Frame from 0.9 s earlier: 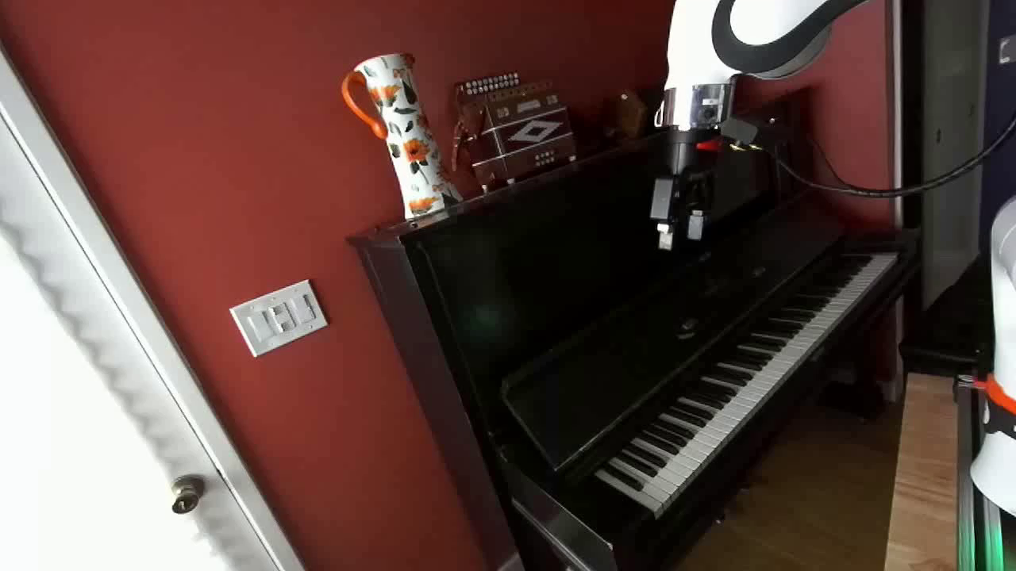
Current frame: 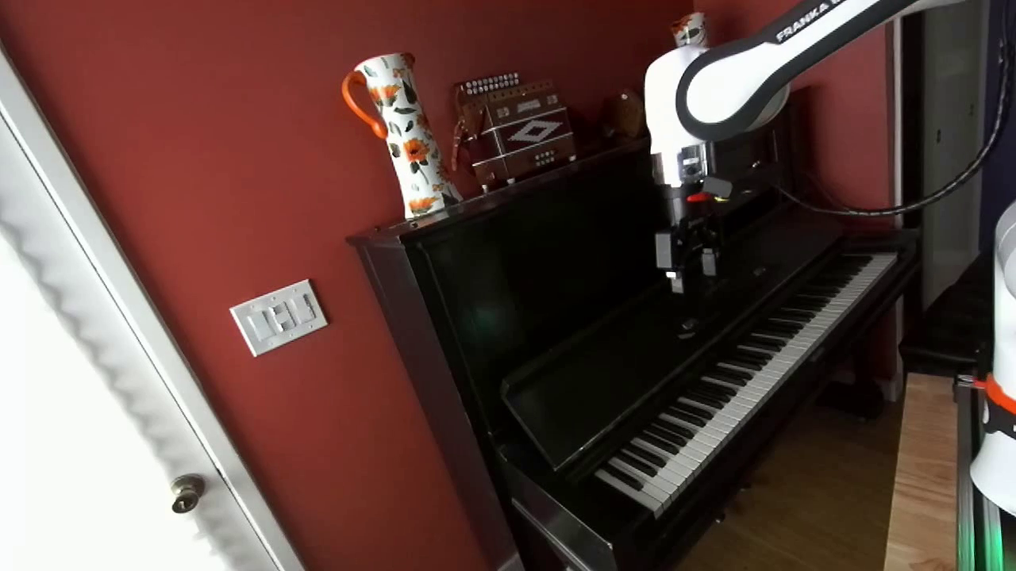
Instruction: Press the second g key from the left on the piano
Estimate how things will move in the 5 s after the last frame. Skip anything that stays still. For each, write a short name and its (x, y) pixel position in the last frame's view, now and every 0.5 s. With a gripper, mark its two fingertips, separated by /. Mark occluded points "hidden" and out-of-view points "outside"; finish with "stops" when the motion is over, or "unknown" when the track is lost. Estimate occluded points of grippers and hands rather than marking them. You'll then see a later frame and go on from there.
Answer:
gripper: (710, 274)/(681, 291) (721, 321)/(693, 344) (725, 354)/(699, 376) (727, 357)/(701, 379) (746, 364)/(721, 386) (746, 388)/(737, 397) (740, 398)/(740, 398) (738, 402)/(738, 402) stops

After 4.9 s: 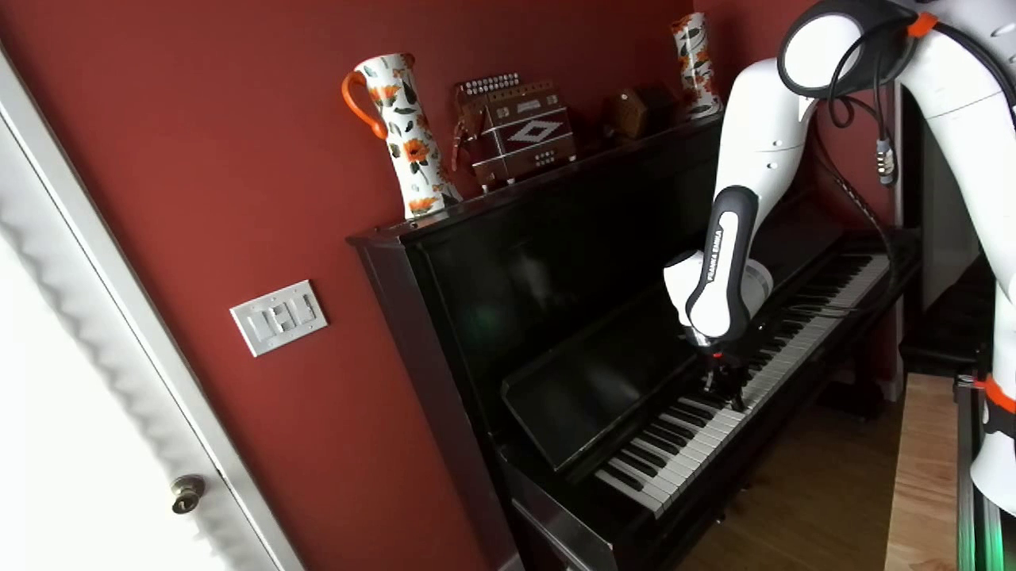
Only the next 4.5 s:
gripper: (740, 408)/(740, 409) (741, 411)/(741, 411) (741, 411)/(741, 411) (740, 410)/(740, 410) (733, 403)/(733, 403) (727, 395)/(726, 396) (727, 379)/(713, 393) (726, 359)/(704, 381) (728, 338)/(705, 360) (721, 318)/(698, 340)

